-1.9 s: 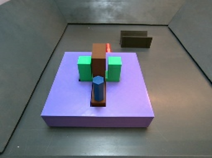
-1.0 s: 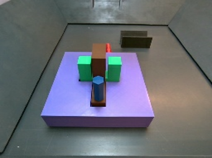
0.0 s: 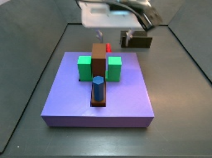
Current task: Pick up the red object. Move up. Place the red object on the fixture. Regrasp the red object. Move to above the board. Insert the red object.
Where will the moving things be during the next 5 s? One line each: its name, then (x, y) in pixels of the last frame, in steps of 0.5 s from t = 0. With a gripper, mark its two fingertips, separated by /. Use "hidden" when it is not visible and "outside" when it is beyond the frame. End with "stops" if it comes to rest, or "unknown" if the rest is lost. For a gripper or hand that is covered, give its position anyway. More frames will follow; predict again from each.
red peg: (109, 51) (109, 51) (109, 51) (109, 51) (110, 51) (110, 50) (110, 48) (109, 42) (111, 36) (120, 32) (135, 29)
gripper: (126, 45)/(103, 45) (123, 53)/(100, 53) (121, 56)/(99, 57) (122, 58)/(100, 58) (115, 58)/(106, 58) (115, 56)/(106, 56) (114, 55)/(105, 56) (113, 54)/(103, 55) (113, 42)/(103, 42) (125, 36)/(115, 37) (141, 29)/(131, 32)

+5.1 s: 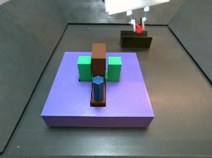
red peg: (138, 28) (147, 23) (141, 29) (136, 33) (136, 31) (136, 30) (135, 33) stops
gripper: (144, 28)/(134, 30) (154, 22)/(143, 25) (149, 24)/(140, 28) (140, 32)/(131, 36) (142, 28)/(133, 31) (143, 27)/(134, 30) (141, 30)/(131, 33) (144, 29)/(127, 35) (146, 29)/(126, 35) (145, 28)/(125, 33) (142, 27)/(120, 29)

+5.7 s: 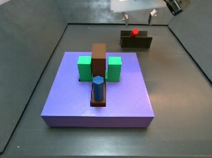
red peg: (134, 34) (134, 34) (134, 34) (134, 34) (134, 34) hidden (134, 34) hidden hidden hidden (136, 18)
gripper: (149, 23)/(127, 26) (148, 21)/(126, 22) (152, 20)/(129, 21) (150, 23)/(128, 24) (145, 33)/(124, 33) (146, 34)/(125, 36) (144, 34)/(123, 35) (137, 34)/(128, 35) (137, 34)/(128, 35) (136, 34)/(127, 34) (137, 32)/(127, 32)

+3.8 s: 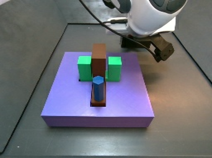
red peg: hidden hidden hidden (136, 18) hidden hidden hidden hidden (101, 1) (102, 19) (102, 38)
gripper: (136, 34)/(127, 34) (136, 34)/(127, 35) (136, 33)/(127, 33) (141, 10)/(131, 11) outside outside outside outside outside (109, 11)/(93, 11) (109, 32)/(94, 32)

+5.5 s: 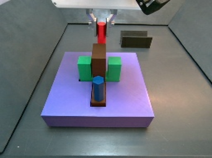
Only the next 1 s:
red peg: (101, 40) (100, 41) (100, 46)
gripper: (108, 35)/(94, 34) (106, 36)/(92, 36) (106, 40)/(93, 40)

